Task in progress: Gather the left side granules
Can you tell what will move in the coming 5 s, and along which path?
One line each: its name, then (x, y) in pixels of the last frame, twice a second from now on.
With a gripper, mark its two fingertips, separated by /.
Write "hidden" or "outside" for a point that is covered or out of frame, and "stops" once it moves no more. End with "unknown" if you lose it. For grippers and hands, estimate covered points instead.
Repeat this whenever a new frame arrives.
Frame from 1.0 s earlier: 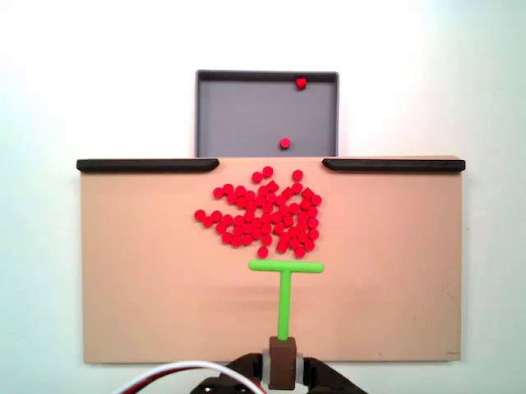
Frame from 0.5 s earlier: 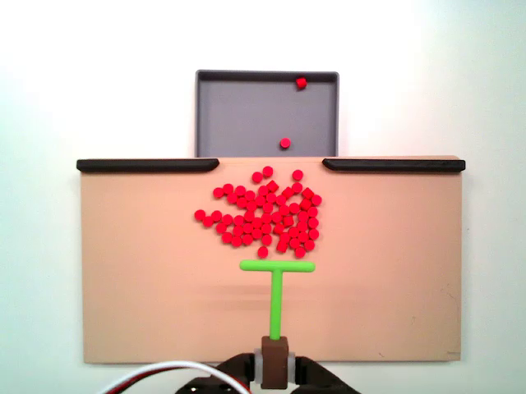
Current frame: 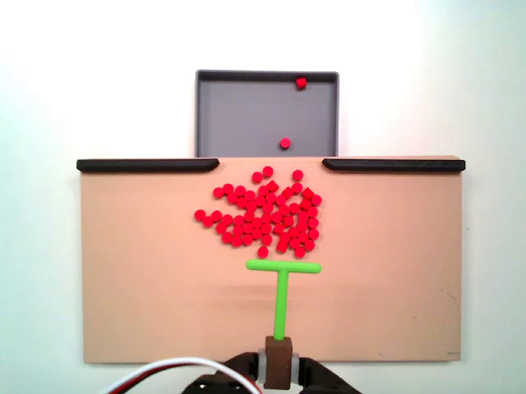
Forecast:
green T-shaped pusher with brown handle: (280, 318) (280, 318) (261, 314) (227, 294) (188, 277) (150, 261) (134, 247) (134, 235) (140, 228) (150, 224) (167, 219)
black robot gripper: (261, 355)/(297, 360) (260, 355)/(297, 360) (239, 350)/(275, 356) (198, 321)/(229, 336) (155, 290)/(176, 313) (112, 259)/(122, 289) (96, 238)/(102, 271) (98, 224)/(102, 255) (107, 216)/(110, 246) (117, 211)/(119, 241) (136, 206)/(138, 235)

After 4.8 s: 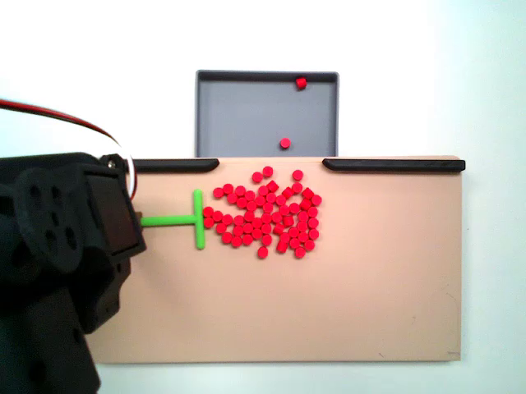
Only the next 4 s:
green T-shaped pusher with brown handle: (158, 221) (181, 216) (196, 213) (131, 211) (197, 225) (263, 240) (300, 250) (291, 253) (284, 255)
black robot gripper: (126, 208)/(127, 237) (151, 203)/(153, 231) (168, 199)/(168, 228) (98, 196)/(98, 229) (170, 231)/(183, 251) (241, 266)/(269, 274) (282, 288)/(318, 288) (274, 291)/(311, 289) (269, 293)/(305, 291)

